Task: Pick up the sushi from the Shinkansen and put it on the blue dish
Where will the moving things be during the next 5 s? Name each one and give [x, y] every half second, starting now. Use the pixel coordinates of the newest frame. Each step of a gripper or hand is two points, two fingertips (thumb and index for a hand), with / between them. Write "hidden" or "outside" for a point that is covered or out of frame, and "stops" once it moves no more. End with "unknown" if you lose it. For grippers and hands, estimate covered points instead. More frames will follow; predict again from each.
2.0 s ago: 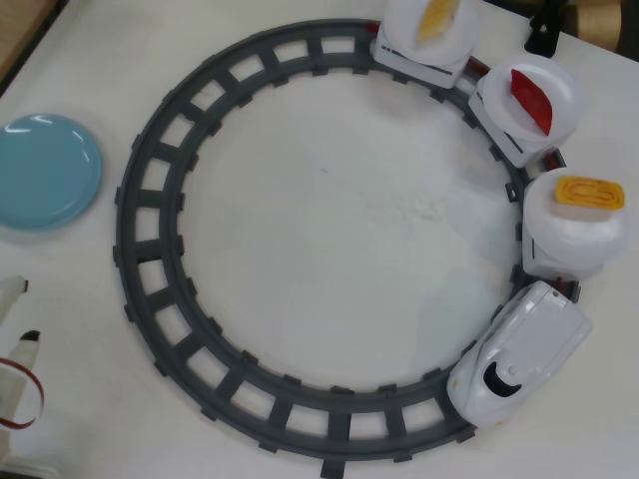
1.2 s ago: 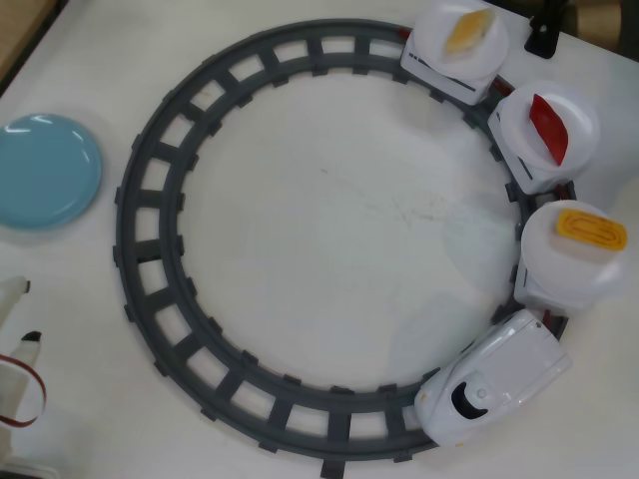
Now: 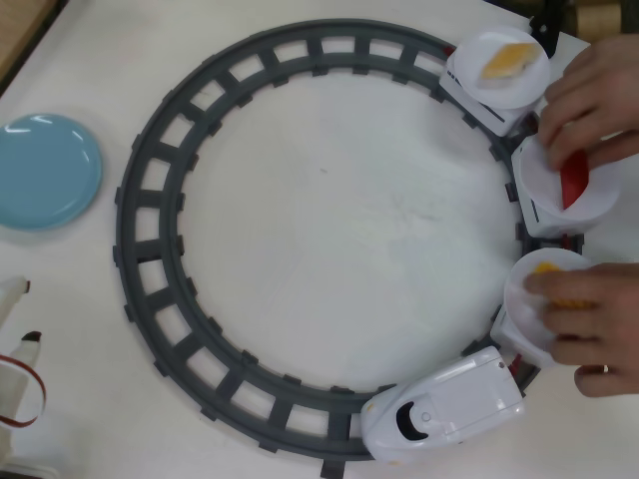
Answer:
white toy Shinkansen engine: [443, 406] [419, 414] [392, 418] [364, 422] [338, 423] [313, 420] [290, 413] [268, 405] [248, 394] [229, 382] [207, 365]
train car with white plate: [551, 306] [543, 325] [528, 345] [513, 364] [495, 380] [475, 392] [453, 402] [430, 411] [405, 415] [380, 419] [354, 421]
train car with white plate: [566, 184] [573, 202] [573, 225] [573, 247] [568, 268] [562, 290] [553, 310] [543, 330] [527, 347] [512, 364] [494, 381]
train car with white plate: [496, 81] [512, 93] [527, 111] [541, 130] [551, 147] [560, 166] [567, 185] [573, 205] [573, 226] [572, 248] [569, 270]
red tuna sushi: [573, 177] hidden hidden [526, 355] [509, 373] [488, 387] [465, 398] [441, 408] [416, 414] [390, 419] [363, 421]
yellow egg roll sushi: [567, 286] [555, 310] hidden hidden hidden hidden hidden hidden hidden hidden hidden
orange and white nigiri sushi: [509, 63] [526, 78] [540, 96] [554, 114] [566, 134] [575, 154] [580, 177] [584, 200] [584, 222] [583, 245] [580, 268]
white robot gripper: [28, 285]/[37, 336] [28, 285]/[37, 336] [28, 285]/[37, 336] [28, 285]/[37, 336] [28, 285]/[37, 336] [56, 284]/[59, 335] [149, 318]/[138, 362] [256, 361]/[230, 397] [260, 365]/[229, 401] [264, 370]/[228, 405] [230, 334]/[202, 379]
hand on the right: [589, 163]/[556, 163] outside outside [601, 298]/[582, 265] outside outside outside outside outside outside outside

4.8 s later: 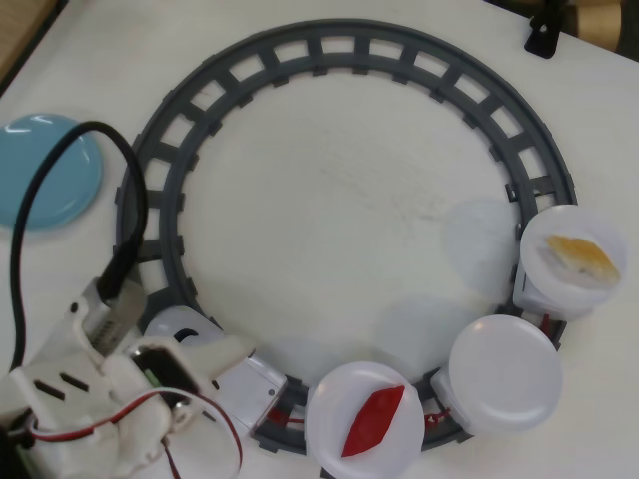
white toy Shinkansen engine: [215, 372] [197, 355] [183, 335] [173, 315] [163, 295] [153, 275] [147, 253] [143, 229] [141, 206] [142, 188] [147, 169]
train car with white plate: [364, 421] [337, 420] [313, 417] [291, 409] [270, 401] [248, 392] [226, 378] [206, 362] [188, 343] [172, 323] [158, 301]
train car with white plate: [501, 375] [482, 389] [462, 399] [438, 406] [414, 413] [389, 420] [363, 421] [336, 420] [310, 416] [285, 410] [261, 400]
train car with white plate: [571, 261] [565, 282] [558, 303] [545, 322] [532, 341] [518, 360] [500, 376] [481, 389] [459, 401] [436, 410] [411, 417]
red tuna sushi: [373, 421] [346, 421] [321, 417] [297, 408] [274, 399] [251, 388] [234, 377] hidden hidden hidden hidden
orange and white nigiri sushi: [582, 259] [576, 281] [568, 304] [555, 325] [541, 345] [527, 365] [508, 381] [487, 396] [464, 408] [438, 417] [412, 424]
white robot gripper: [253, 348]/[219, 386] [197, 311]/[178, 367] [187, 324]/[174, 377] [198, 335]/[192, 389] [209, 345]/[211, 401] [218, 352]/[227, 409] [214, 346]/[229, 396] [198, 334]/[215, 382] [190, 328]/[206, 375] [175, 314]/[186, 358] [152, 293]/[156, 334]

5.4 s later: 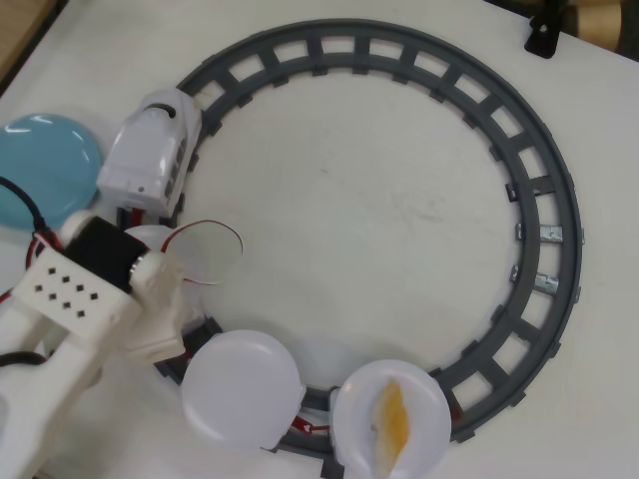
white toy Shinkansen engine: [152, 154] [160, 135] [171, 118] [184, 103] [198, 89] [213, 76] [230, 64] [249, 55] [268, 45] [288, 39] [310, 33]
train car with white plate: [148, 282] [140, 259] [135, 238] [134, 216] [136, 195] [139, 174] [145, 154] [154, 135] [166, 117] [180, 100] [195, 85]
train car with white plate: [243, 390] [222, 376] [202, 361] [184, 342] [169, 322] [156, 302] [146, 281] [139, 259] [135, 234] [134, 213] [135, 191]
train car with white plate: [391, 420] [364, 421] [337, 420] [311, 416] [285, 409] [261, 400] [239, 388] [218, 375] [199, 358] [182, 340] [167, 319]
red tuna sushi: hidden hidden [108, 230] [109, 213] [110, 188] [112, 164] hidden [127, 107] [134, 94] [149, 75] [164, 56]
orange and white nigiri sushi: [390, 428] [361, 429] [333, 427] [305, 422] [277, 413] [251, 402] [229, 388] [209, 373] [188, 355] [171, 334] [158, 313]
white robot gripper: [146, 283]/[150, 324] [120, 249]/[122, 285] [117, 220]/[116, 253] [121, 184]/[110, 217] [136, 143]/[121, 190] [144, 104]/[130, 170] [190, 123]/[161, 180] [216, 170]/[182, 227] [174, 230]/[155, 304] [150, 271]/[146, 342] [127, 289]/[135, 353]

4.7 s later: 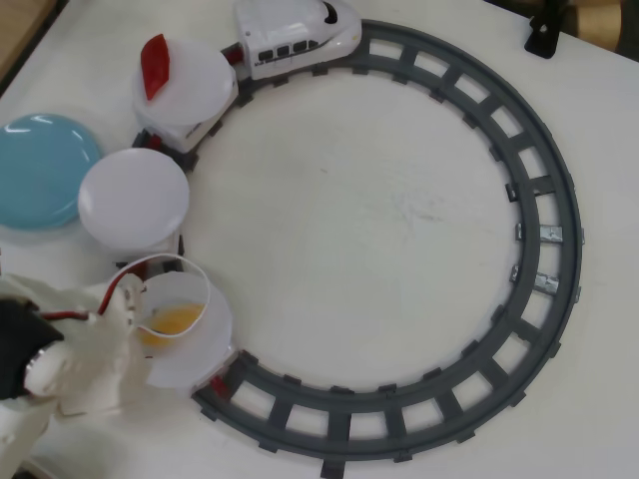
white toy Shinkansen engine: [297, 36] [319, 32] [340, 30] [360, 30] [380, 32] [399, 35] [418, 40] [437, 47] [455, 55] [473, 66] [488, 77]
train car with white plate: [186, 94] [201, 79] [216, 65] [232, 52] [251, 42] [270, 32] [290, 25] [311, 19] [331, 16] [353, 15] [373, 17]
train car with white plate: [134, 205] [136, 182] [142, 163] [149, 143] [160, 126] [172, 109] [187, 93] [202, 77] [218, 64] [237, 50] [255, 40]
train car with white plate: [175, 332] [162, 311] [151, 289] [142, 267] [137, 245] [134, 224] [135, 201] [138, 179] [143, 159] [151, 139] [163, 121]
red tuna sushi: [155, 67] [171, 49] [190, 33] [209, 18] [229, 8] [249, 1] [269, 0] [281, 0] hidden hidden hidden
orange and white nigiri sushi: [165, 325] [154, 304] [143, 282] [134, 258] [136, 245] [75, 195] [26, 162] [4, 151] [16, 164] [24, 171] [27, 172]
white robot gripper: [140, 287]/[142, 357] [120, 288]/[132, 349] [121, 266]/[131, 315] [124, 246]/[131, 280] [124, 231]/[129, 261] [62, 183]/[65, 213] [20, 151]/[21, 180] [2, 139]/[4, 169] [9, 151]/[13, 180] [16, 157]/[21, 186] [3, 143]/[12, 183]

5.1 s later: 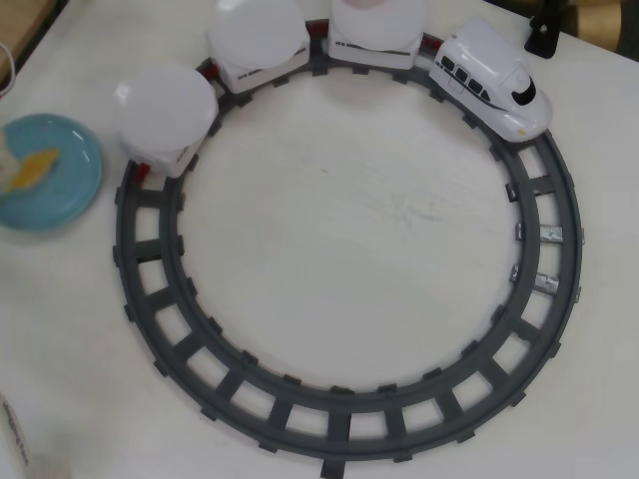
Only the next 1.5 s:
white toy Shinkansen engine: [491, 80] [505, 95] [518, 111] [525, 121]
train car with white plate: [377, 18] [398, 24] [418, 31] [430, 36]
train car with white plate: [259, 38] [278, 29] [298, 23] [310, 19]
train car with white plate: [166, 118] [178, 102] [192, 87] [202, 78]
red tuna sushi: hidden hidden [420, 0] [435, 0]
white robot gripper: [0, 140]/[9, 183] [25, 95]/[44, 157] [38, 99]/[55, 178] [30, 166]/[44, 239]

